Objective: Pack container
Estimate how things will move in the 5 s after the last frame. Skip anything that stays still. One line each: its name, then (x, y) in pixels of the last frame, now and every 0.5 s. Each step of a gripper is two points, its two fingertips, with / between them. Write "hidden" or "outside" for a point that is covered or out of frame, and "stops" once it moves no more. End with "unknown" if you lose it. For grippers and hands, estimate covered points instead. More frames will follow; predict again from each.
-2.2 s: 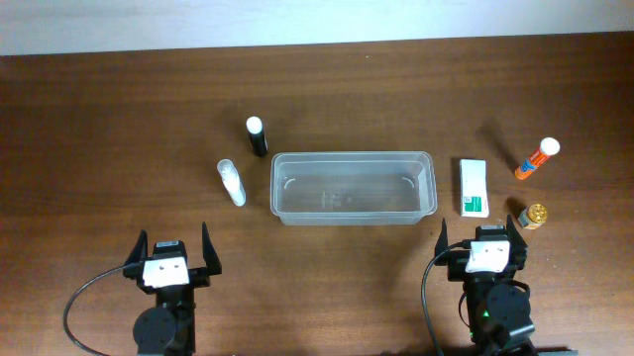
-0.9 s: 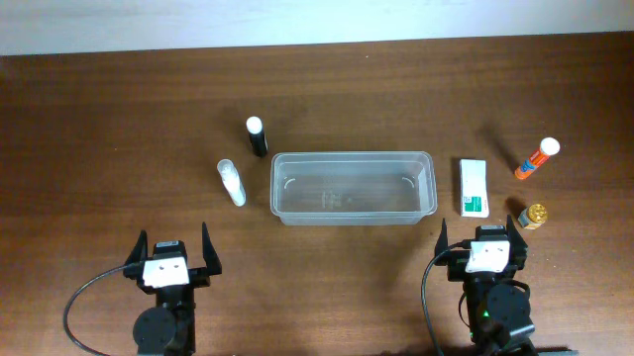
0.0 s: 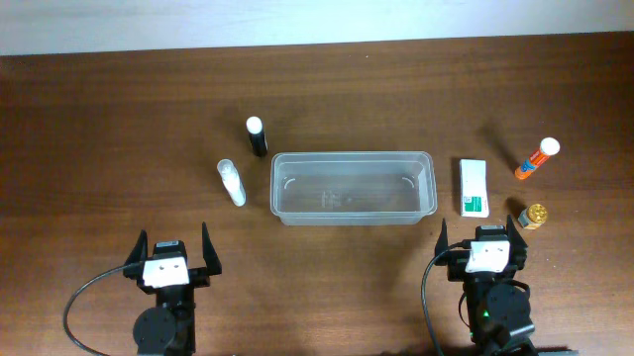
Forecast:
robot's left gripper: (146, 232)/(201, 225) (146, 232)/(201, 225) (146, 232)/(201, 225) (146, 232)/(201, 225) (146, 232)/(201, 225) (151, 229)/(206, 225) (160, 217)/(223, 233) (151, 172)/(215, 182) (188, 145)/(239, 146) (192, 160)/(240, 151) (204, 171)/(253, 162)

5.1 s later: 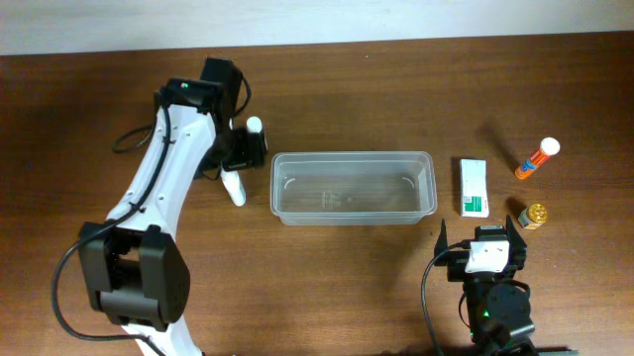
white spray bottle with clear cap: (232, 183) (232, 183) (232, 183) (232, 183) (232, 183) (232, 183) (232, 183) (232, 183) (226, 167) (257, 154) (283, 148)
robot's left gripper: (205, 176)/(253, 167) (210, 181)/(256, 171) (215, 178)/(250, 170) (215, 180)/(249, 172) (213, 183)/(251, 174) (218, 183)/(245, 177) (222, 182)/(241, 178) (225, 180)/(238, 177) (218, 160)/(232, 158) (245, 136)/(260, 135) (274, 139)/(290, 139)

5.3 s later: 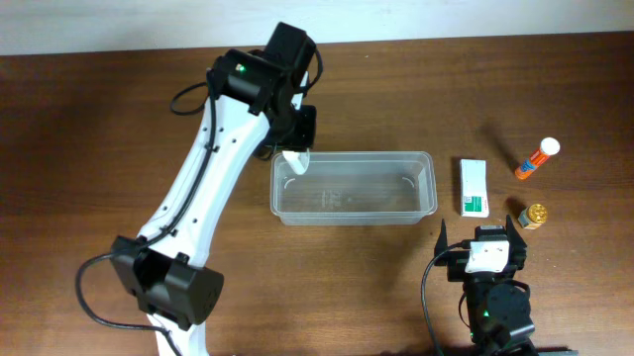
white spray bottle with clear cap: (294, 151) (294, 153) (295, 153) (298, 161) (299, 164) (297, 163) (295, 162) (294, 166) (292, 171) stops
robot's left gripper: (287, 142)/(302, 143) (286, 145)/(301, 145) (288, 147)/(302, 147) (289, 154)/(303, 153) (295, 161)/(309, 161) (290, 158)/(304, 158) (289, 157)/(303, 157) (288, 157)/(302, 157) (285, 166)/(299, 167) stops

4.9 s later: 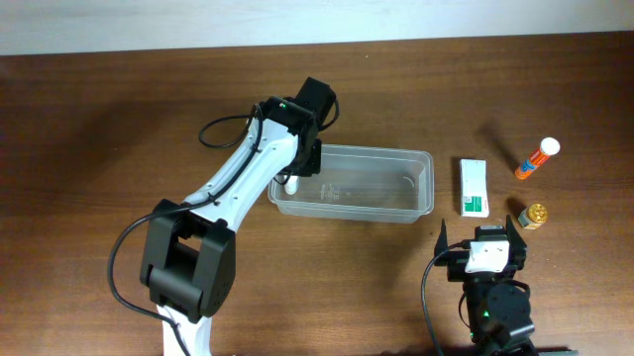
robot's left gripper: (286, 167)/(299, 168) (290, 166)/(303, 167) (290, 165)/(307, 167) (286, 166)/(311, 168) (275, 116)/(308, 118) (221, 100)/(262, 96) (211, 113)/(256, 107) (210, 115)/(256, 109) (208, 124)/(255, 119) (222, 132)/(269, 128) (233, 119)/(277, 113)

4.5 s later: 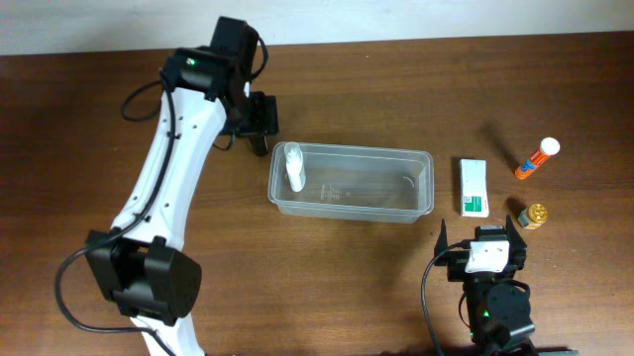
dark bottle with white cap: (257, 136) (257, 136) (257, 136) (257, 136) (256, 136) (252, 138) (244, 151) (265, 173) (282, 182) (289, 183) (288, 182)
robot's left gripper: (222, 132)/(269, 128) (233, 119)/(277, 113) (225, 125)/(266, 116) (230, 128)/(269, 119) (245, 132)/(259, 129) (244, 138)/(254, 136) (229, 138)/(242, 136) (266, 163)/(278, 163) (272, 174)/(284, 175) (283, 172)/(295, 173) (282, 171)/(294, 172)

